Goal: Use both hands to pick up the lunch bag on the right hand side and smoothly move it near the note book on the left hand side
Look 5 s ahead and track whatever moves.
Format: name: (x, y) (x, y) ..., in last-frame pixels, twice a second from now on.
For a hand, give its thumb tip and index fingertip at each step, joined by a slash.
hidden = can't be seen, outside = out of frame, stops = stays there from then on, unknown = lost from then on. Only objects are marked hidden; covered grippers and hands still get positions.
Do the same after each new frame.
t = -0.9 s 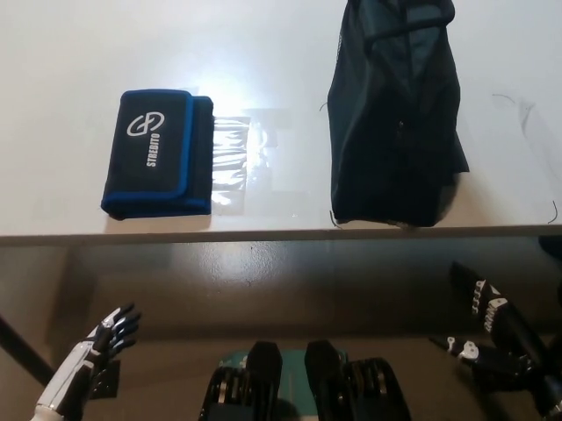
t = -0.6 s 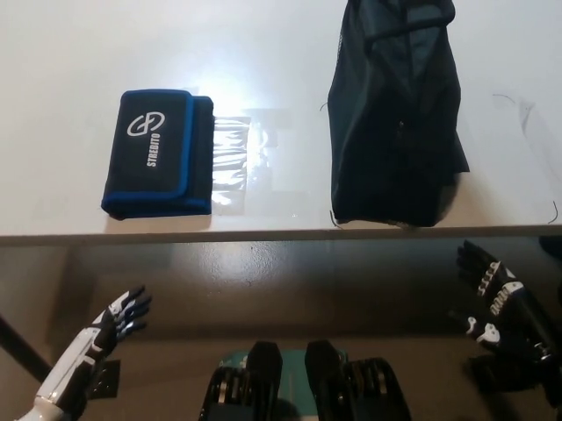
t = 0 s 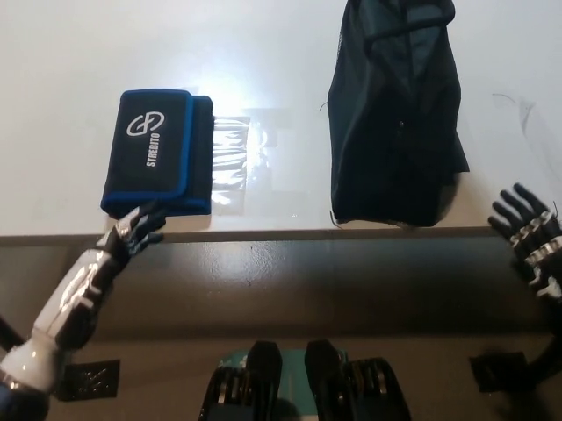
black lunch bag: (396, 109) (396, 109) (396, 109) (396, 109) (390, 106) (372, 101) (344, 97) (293, 95) (261, 96) (254, 97) (256, 103)
left robot hand: (117, 232)/(155, 204) (140, 120)/(174, 93) (193, 56)/(226, 44) (267, 36)/(289, 41) (314, 39)/(331, 48) (319, 41)/(335, 48) (295, 31)/(311, 40) (236, 16)/(260, 24) (198, 2)/(225, 4) (190, 0)/(216, 0) (169, 0)/(202, 0)
right robot hand: (513, 263)/(516, 185) (560, 168)/(560, 84) (560, 88)/(560, 32) (533, 39)/(522, 9) (488, 18)/(477, 0) (440, 15)/(434, 0) (395, 10)/(395, 0) (339, 3)/(346, 0) (308, 0)/(316, 0) (297, 0)/(305, 0) (299, 0)/(314, 0)

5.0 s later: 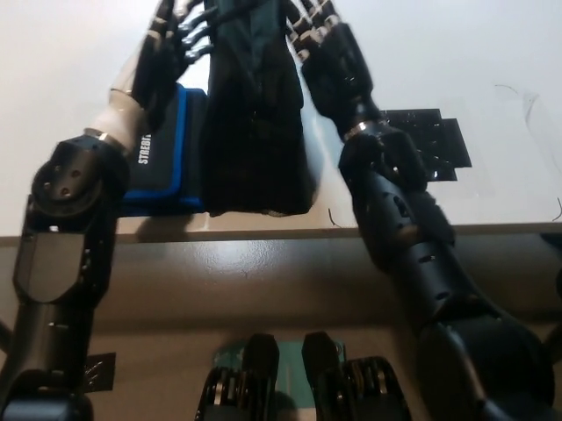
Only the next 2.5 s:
left robot hand: (169, 0)/(202, 0) (111, 0)/(149, 0) (53, 83)/(98, 58) (10, 203)/(54, 164) (30, 256)/(70, 221) (51, 276)/(88, 247)
right robot hand: (299, 0)/(314, 0) (401, 0)/(422, 0) (484, 66)/(523, 5) (497, 196)/(540, 118) (478, 255)/(518, 182) (464, 279)/(501, 211)

